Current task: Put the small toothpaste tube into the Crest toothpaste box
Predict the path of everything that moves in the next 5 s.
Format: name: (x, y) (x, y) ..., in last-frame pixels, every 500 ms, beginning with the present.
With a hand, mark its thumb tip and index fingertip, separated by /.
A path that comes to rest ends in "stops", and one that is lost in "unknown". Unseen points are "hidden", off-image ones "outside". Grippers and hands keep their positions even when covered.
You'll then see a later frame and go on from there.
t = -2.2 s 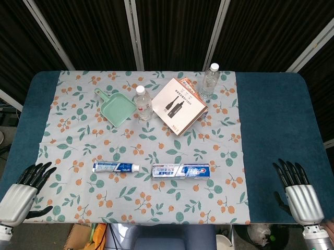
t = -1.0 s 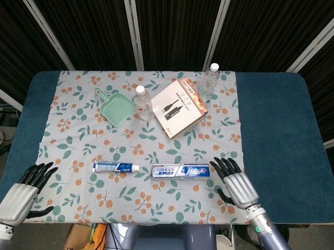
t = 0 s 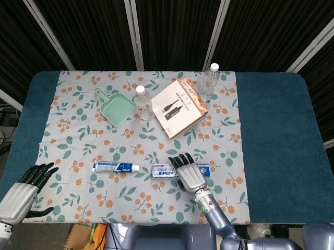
small toothpaste tube: (116, 167) (116, 167) (116, 167) (116, 167) (116, 167) (116, 167) (116, 167) (114, 160) (111, 144) (119, 144) (131, 145)
Crest toothpaste box: (181, 171) (181, 175) (179, 176) (182, 170) (189, 166) (197, 163) (201, 162) (202, 164) (196, 167) (189, 168) (191, 167)
left robot hand: (54, 208)/(58, 168) (54, 209)/(59, 169) (58, 203)/(65, 165) (75, 185)/(85, 156) (96, 173)/(106, 153) (106, 173)/(116, 156) (108, 172)/(117, 160) (104, 163)/(114, 152) (98, 146)/(109, 135) (107, 143)/(119, 133) (120, 144)/(132, 134)
right robot hand: (178, 181)/(169, 157) (181, 181)/(176, 166) (179, 183)/(174, 166) (182, 179)/(177, 161) (190, 175)/(186, 156) (196, 172)/(192, 153) (201, 171)/(197, 152) (202, 172)/(199, 154) (197, 176)/(194, 158) (190, 177)/(187, 158) (192, 176)/(190, 157)

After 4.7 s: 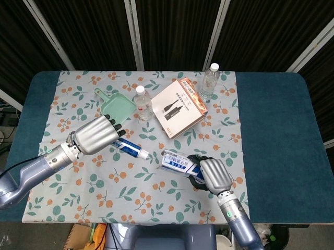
small toothpaste tube: (123, 145) (137, 145) (156, 147) (166, 148) (182, 152) (193, 152) (199, 144) (200, 136) (214, 128) (245, 113) hidden
Crest toothpaste box: (190, 168) (192, 167) (197, 166) (197, 167) (199, 167) (205, 168) (210, 163) (213, 154) (225, 148) (248, 138) (256, 135)
left robot hand: (112, 144)/(124, 134) (126, 144)/(138, 135) (146, 147)/(157, 137) (156, 148)/(166, 138) (167, 154)/(180, 143) (181, 153)/(196, 139) (185, 146)/(202, 129) (164, 143)/(182, 124) (115, 159)/(128, 140) (79, 181)/(89, 161) (69, 193)/(78, 171)
right robot hand: (190, 177)/(188, 157) (193, 176)/(191, 156) (198, 175)/(196, 155) (197, 177)/(197, 156) (196, 173)/(198, 153) (197, 172)/(201, 152) (206, 168)/(212, 147) (212, 160)/(219, 142) (224, 154)/(233, 135) (246, 145)/(260, 125) (253, 142)/(272, 125)

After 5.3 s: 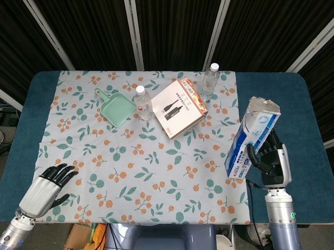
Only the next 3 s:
Crest toothpaste box: (252, 139) (239, 152) (222, 173) (204, 184) (193, 184) (189, 184) (189, 184)
right robot hand: (249, 144)/(270, 130) (237, 154)/(251, 138) (220, 174)/(225, 158) (200, 184)/(201, 168) (194, 182)/(194, 161) (206, 179)/(206, 152) (245, 184)/(244, 155)

